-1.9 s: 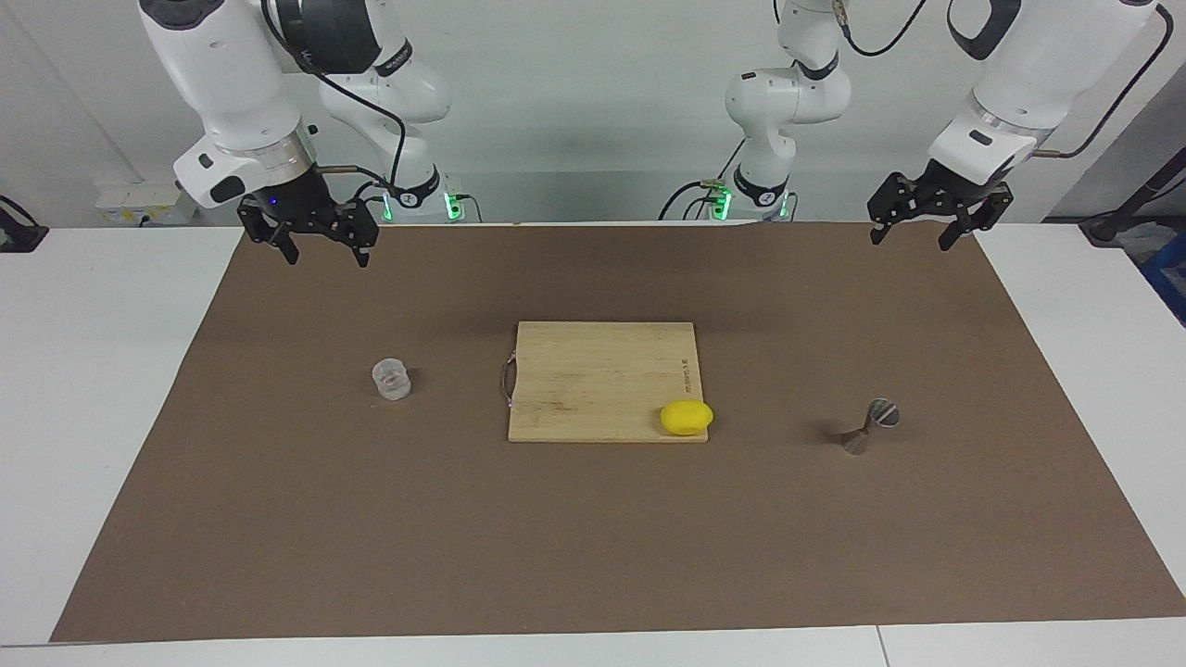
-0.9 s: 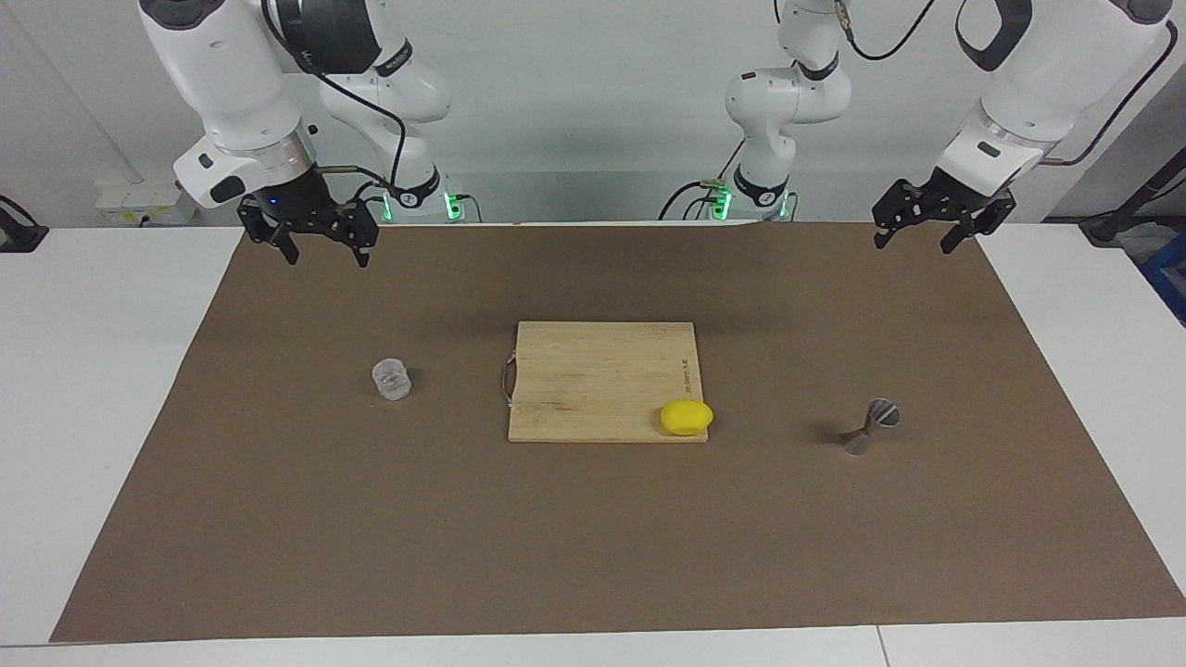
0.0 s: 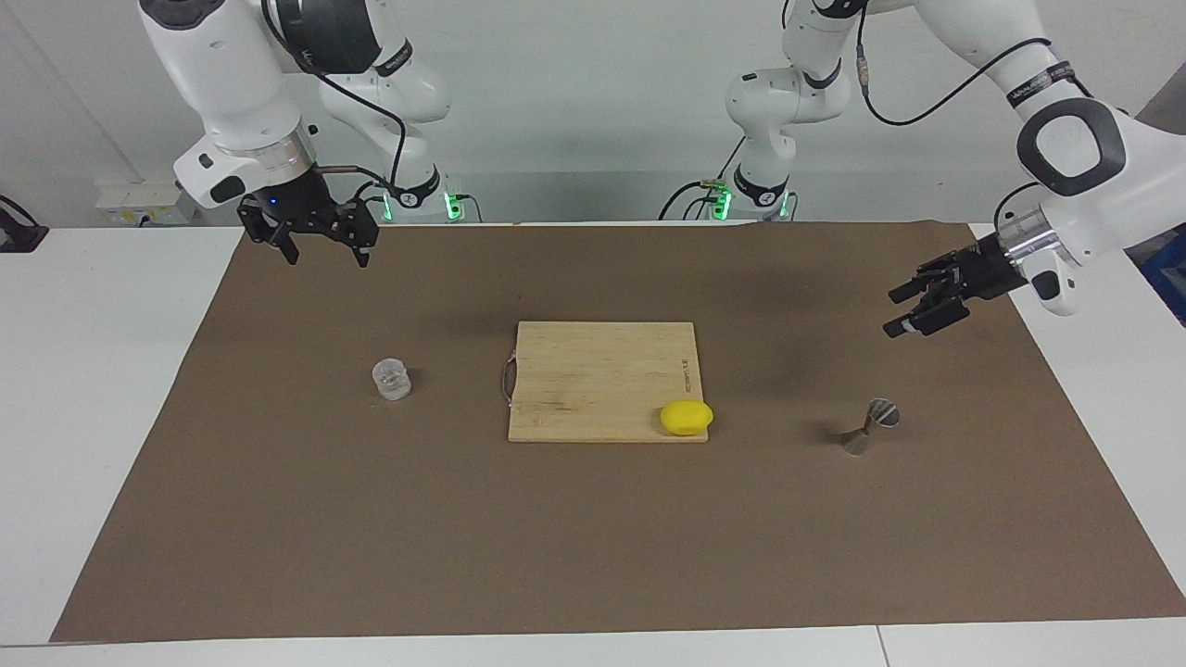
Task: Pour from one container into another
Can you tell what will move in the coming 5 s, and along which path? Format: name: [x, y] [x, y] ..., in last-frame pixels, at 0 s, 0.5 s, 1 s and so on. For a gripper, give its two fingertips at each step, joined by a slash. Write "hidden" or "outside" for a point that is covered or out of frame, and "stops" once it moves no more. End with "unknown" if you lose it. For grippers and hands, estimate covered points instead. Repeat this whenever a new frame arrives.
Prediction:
metal jigger: [871, 426] [871, 426] [871, 426] [871, 426] [871, 426] [871, 426] [871, 426] [848, 422] [791, 412] [734, 403] [648, 383]
robot's left gripper: [889, 326]/[895, 297] [914, 375]/[879, 332] [929, 391]/[884, 350] [920, 417]/[873, 378] [912, 425]/[867, 390] [909, 429]/[868, 397] [902, 428]/[869, 403] [897, 427]/[871, 407] [868, 423]/[844, 400] [743, 399]/[726, 371] [634, 378]/[619, 350]
robot's right gripper: [297, 258]/[362, 261] [297, 258]/[362, 261] [297, 258]/[362, 261] [297, 258]/[362, 261] [297, 258]/[362, 261] [297, 258]/[362, 261] [297, 258]/[362, 261] [295, 245]/[361, 248] [295, 243]/[358, 250] [344, 256]/[382, 284] [370, 290]/[379, 335]

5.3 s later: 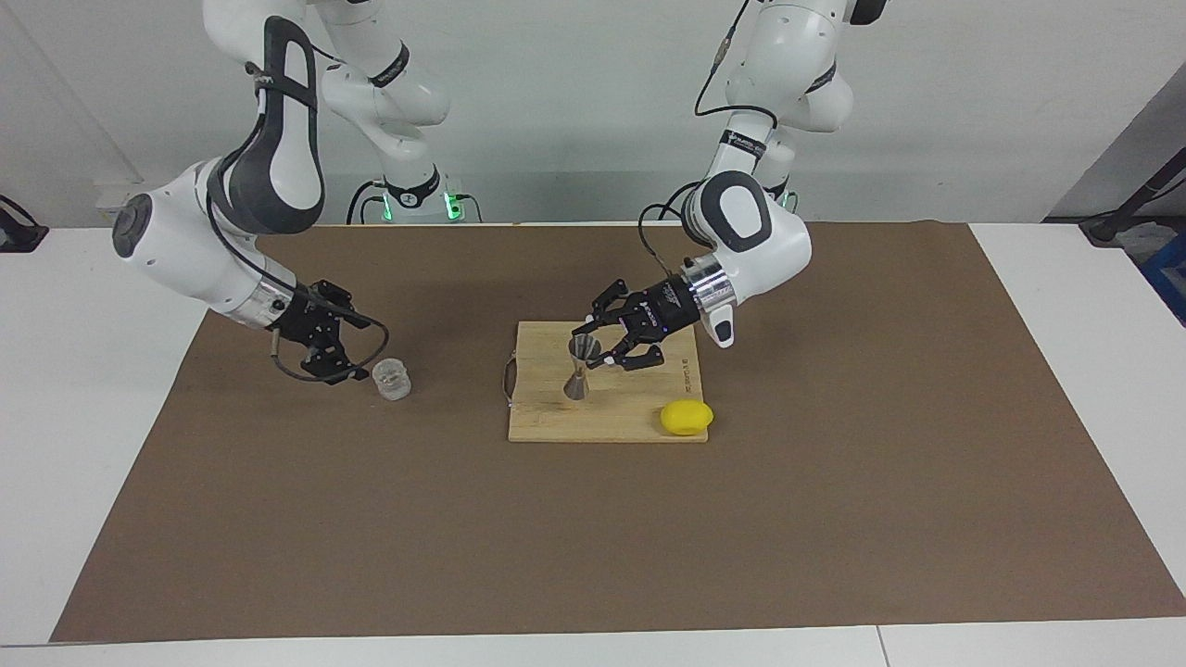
metal jigger: [580, 367] [573, 365] [563, 375] stops
small clear cup: [391, 378] [391, 378] [391, 378] [391, 378] [392, 379] [414, 372] [441, 366] [468, 366] [498, 362] [509, 359] [516, 358]
robot's left gripper: [591, 366]/[577, 339] [576, 374]/[563, 347] [567, 378]/[555, 352] [561, 379]/[549, 353] [564, 382]/[551, 354] [576, 391]/[554, 343] [583, 362]/[557, 312] [682, 374]/[653, 332] [812, 405]/[782, 376] [881, 391]/[878, 366] [876, 333]/[916, 318]
robot's right gripper: [366, 328]/[365, 375] [367, 354]/[364, 398] [381, 366]/[380, 409] [392, 364]/[391, 406] [401, 375]/[400, 398] [404, 371]/[402, 394] [450, 362]/[448, 387] [471, 363]/[470, 388] [503, 361]/[503, 386] [506, 356]/[510, 381] [514, 353]/[521, 376]

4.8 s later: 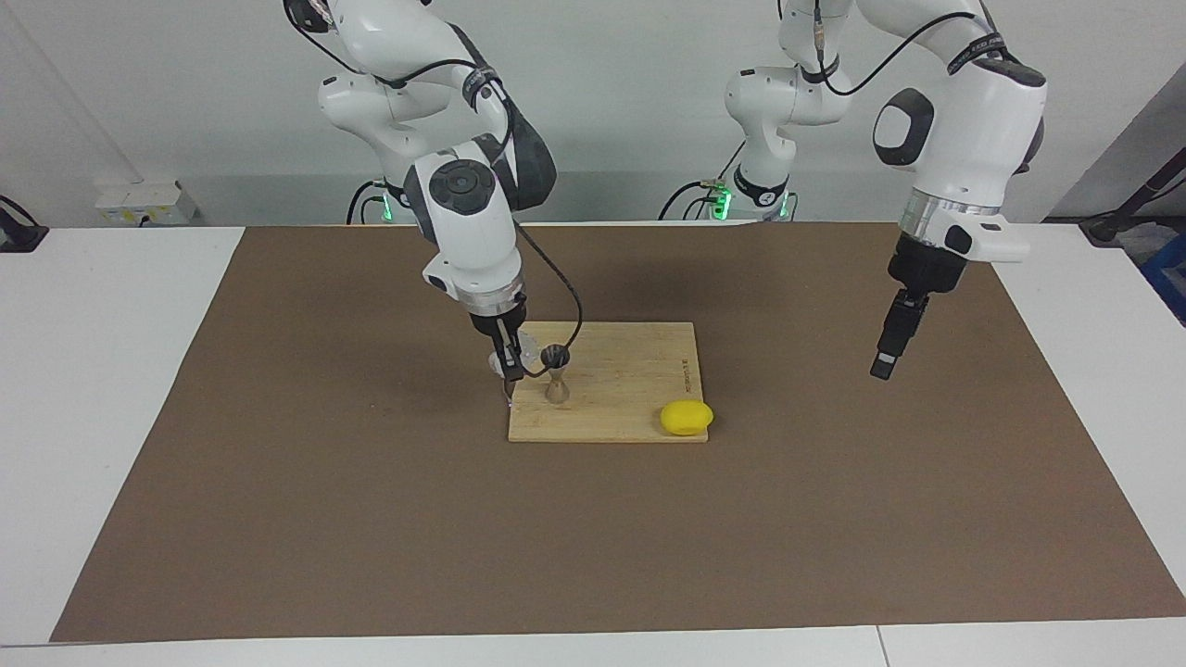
small clear cup: [513, 358] [518, 358] [521, 359] [522, 359] [521, 359] [523, 359] [526, 358] [520, 359] [497, 367] [436, 378] [404, 384]
robot's left gripper: [881, 356]/[905, 334] [869, 305]/[922, 298] [882, 252]/[942, 250] [884, 235]/[945, 235] stops
robot's right gripper: [512, 352]/[518, 376] [513, 355]/[520, 379] [514, 357]/[523, 380] [516, 357]/[527, 379] [512, 360]/[525, 381] [512, 360]/[525, 381] [522, 356]/[533, 377] [516, 357]/[523, 381] [477, 368]/[480, 394] [432, 376]/[432, 400] [409, 380]/[409, 403]

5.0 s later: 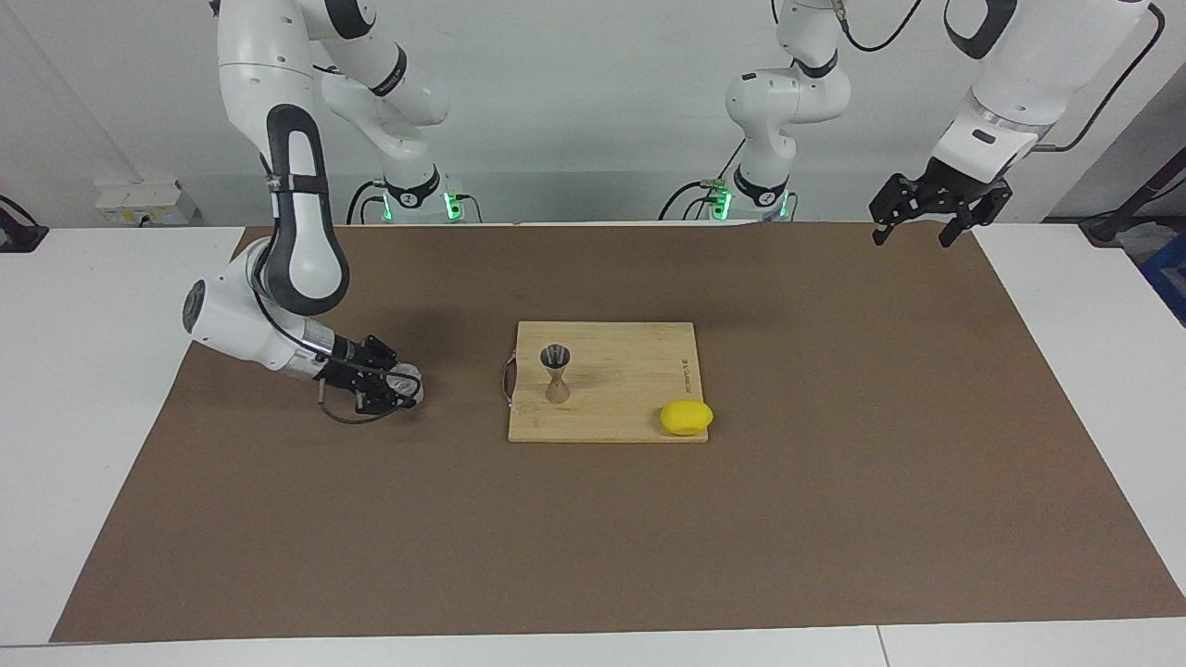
robot's right gripper: [409, 380]/[409, 403] [404, 367]/[404, 408] [370, 354]/[369, 394] [369, 327]/[399, 354] [375, 310]/[423, 320] [317, 292]/[380, 296] [307, 281]/[372, 285] [308, 274]/[372, 279] [311, 268]/[376, 272] stops

